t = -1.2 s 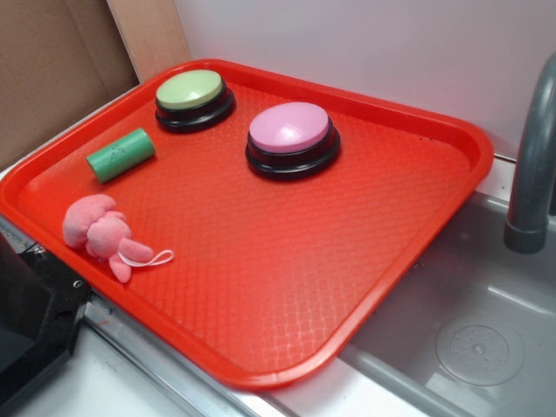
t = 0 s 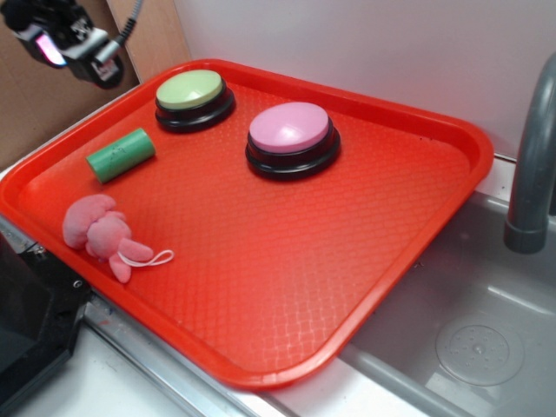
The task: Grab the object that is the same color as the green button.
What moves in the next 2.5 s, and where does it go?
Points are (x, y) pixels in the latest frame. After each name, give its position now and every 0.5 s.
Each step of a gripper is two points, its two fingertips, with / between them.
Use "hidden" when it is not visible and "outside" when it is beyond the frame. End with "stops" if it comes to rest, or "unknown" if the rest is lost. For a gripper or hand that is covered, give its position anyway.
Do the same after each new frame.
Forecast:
green cylinder block: (121, 155) (121, 155) (121, 155) (119, 143) (116, 123) (118, 45)
robot's right gripper: (70, 66)/(111, 80) (111, 101)/(149, 117) (120, 134)/(156, 153) (132, 151)/(160, 168) (129, 117)/(157, 131) (148, 31)/(179, 35)

